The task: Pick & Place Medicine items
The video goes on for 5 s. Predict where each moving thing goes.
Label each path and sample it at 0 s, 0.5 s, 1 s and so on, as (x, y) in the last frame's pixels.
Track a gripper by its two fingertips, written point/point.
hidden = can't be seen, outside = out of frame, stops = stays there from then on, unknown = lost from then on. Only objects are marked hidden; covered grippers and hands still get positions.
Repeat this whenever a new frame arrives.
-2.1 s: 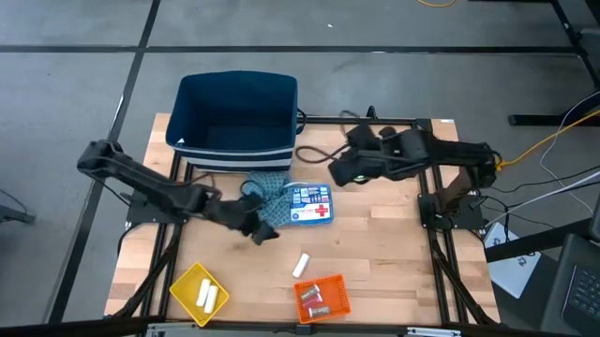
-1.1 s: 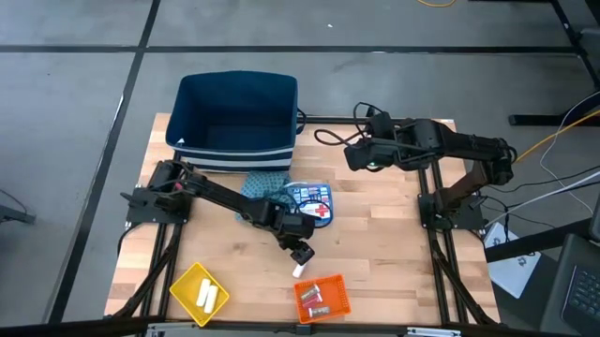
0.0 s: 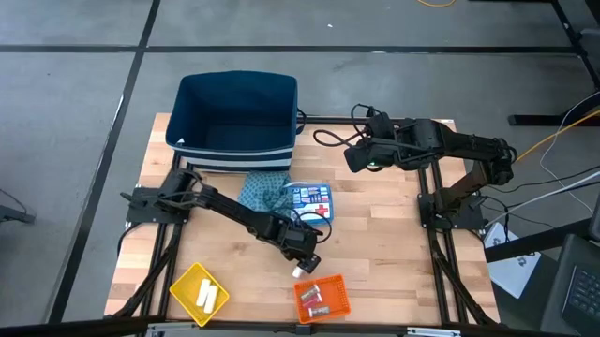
white gauze roll: (301, 266) (300, 265) (284, 267) (244, 272) (208, 286) (202, 291) (202, 291) (202, 291) (201, 291) (197, 289) (196, 288)
robot's left gripper: (304, 258)/(312, 264) (301, 261)/(306, 265) (313, 248)/(315, 250) (262, 252)/(262, 255) (213, 282)/(213, 285) (209, 287)/(210, 289) (208, 288)/(208, 291) (199, 291)/(201, 296) (202, 289)/(205, 295) stops
robot's right gripper: (361, 141)/(373, 135) (361, 141)/(373, 135) (362, 141)/(373, 135) (355, 139)/(366, 133) (353, 139)/(364, 132) (330, 150)/(338, 141) (306, 196)/(304, 181) (309, 208)/(307, 197) (315, 233)/(307, 216) (319, 221)/(311, 204) (376, 197)/(369, 184)

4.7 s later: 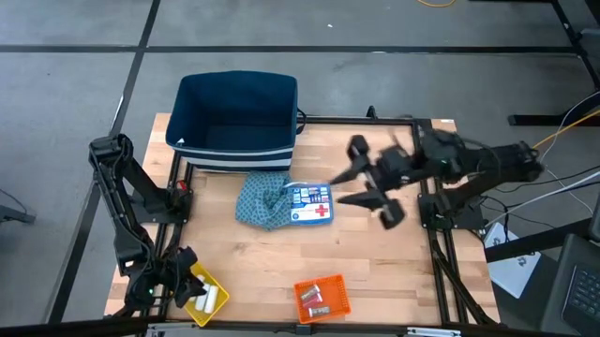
teal patterned cloth: (264, 199) (264, 199) (264, 199) (264, 199) (264, 199) (264, 199) (264, 199) (265, 200) (268, 202) (276, 205) (287, 201)
blue first aid kit: (309, 203) (309, 203) (309, 203) (309, 203) (309, 203) (309, 203) (309, 203) (309, 203) (310, 204) (316, 204) (323, 204)
robot's left gripper: (205, 289)/(207, 294) (206, 287)/(208, 293) (206, 288)/(208, 293) (211, 292)/(212, 297) (232, 252)/(233, 259) (253, 210)/(256, 219) (263, 200)/(267, 217) (265, 206)/(266, 223) (263, 226)/(264, 235) (281, 230)/(281, 230) (296, 204)/(296, 204)
robot's right gripper: (334, 206)/(326, 189) (394, 196)/(387, 183) (411, 202)/(403, 190) (382, 212)/(378, 203) (382, 218)/(377, 207) stops

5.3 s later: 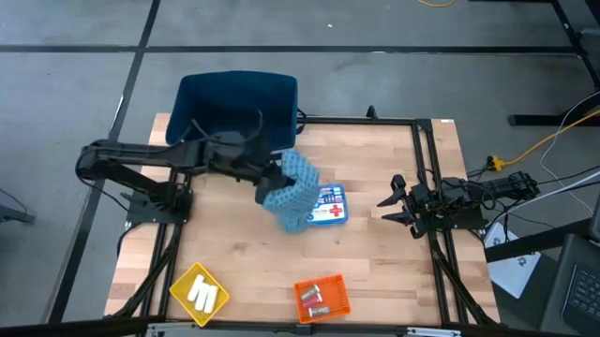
teal patterned cloth: (291, 190) (277, 137) (236, 90) (214, 81) (217, 93) (224, 104) (236, 114) (247, 123) stops
robot's left gripper: (296, 186)/(296, 186) (277, 139)/(277, 139) (213, 68)/(213, 69) (199, 81)/(199, 81) (206, 77)/(206, 77) (238, 78)/(238, 78) (260, 96)/(261, 97) (265, 100)/(270, 106) (254, 61)/(259, 68) (178, 65)/(181, 74) (179, 90)/(180, 98)

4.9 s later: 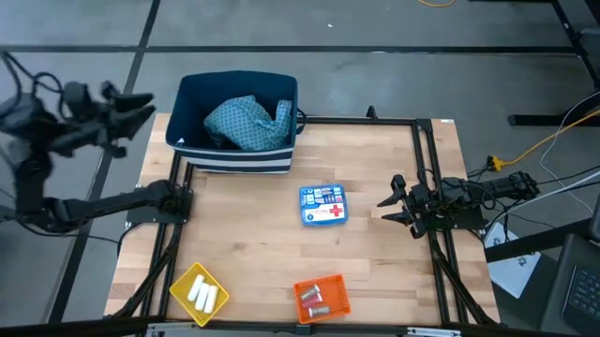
robot's left gripper: (181, 87)/(183, 95) (184, 97)/(188, 104) (190, 113)/(195, 120) (199, 137)/(202, 142) (219, 152)/(222, 157) (222, 158)/(226, 162) (226, 164)/(230, 169) stops

